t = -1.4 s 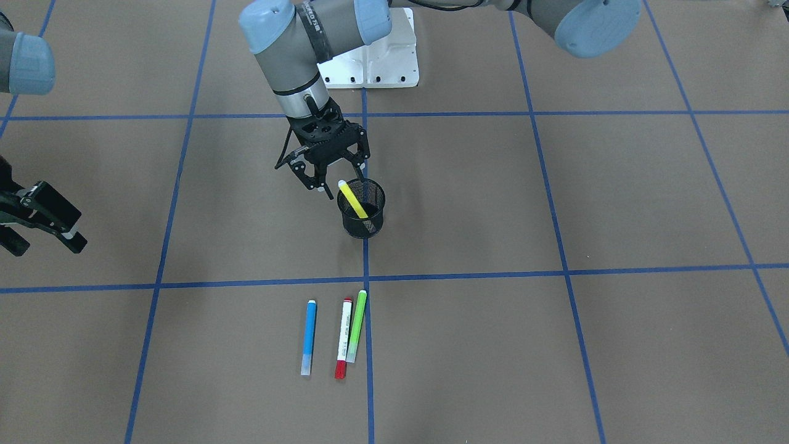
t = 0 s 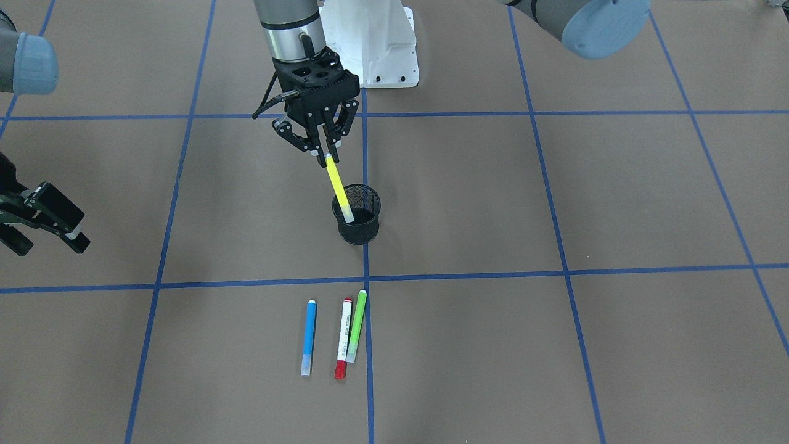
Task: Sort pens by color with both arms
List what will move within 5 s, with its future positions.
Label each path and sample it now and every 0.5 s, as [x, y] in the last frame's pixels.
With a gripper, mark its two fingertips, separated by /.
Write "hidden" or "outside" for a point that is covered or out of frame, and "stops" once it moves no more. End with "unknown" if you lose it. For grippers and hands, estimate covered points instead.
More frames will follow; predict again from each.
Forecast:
yellow highlighter pen: [339, 189] [368, 249] [397, 309] [418, 364] [405, 392] [399, 387] [393, 381] stops
robot's left gripper: [334, 162]/[325, 166] [365, 171]/[355, 174] [412, 247]/[402, 249] [424, 340]/[415, 341] [409, 364]/[400, 365] [402, 359]/[393, 361] [413, 350]/[372, 355] [460, 333]/[410, 338] [593, 294]/[542, 291] [743, 261]/[690, 251] outside/[763, 225]
robot's right gripper: [85, 249]/[32, 251] [89, 251]/[36, 253] [89, 251]/[36, 253] [87, 252]/[34, 254] [87, 254]/[32, 255] [88, 255]/[33, 257] [89, 256]/[34, 257] [81, 262]/[25, 264] [23, 273]/outside outside outside

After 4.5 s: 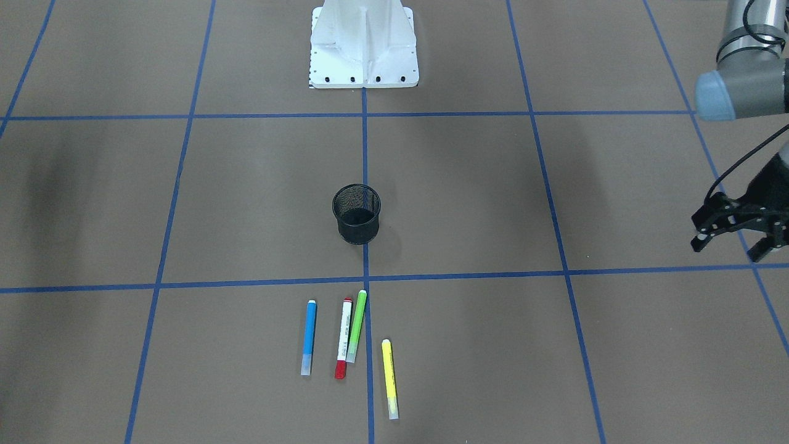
robot's left gripper: [745, 260]/[692, 250] outside/[763, 225] outside/[759, 209] outside/[775, 195] outside/[788, 192] outside/[788, 189] outside/[787, 181] outside/[787, 171] outside/[788, 165] outside/[788, 151] outside/[788, 152]

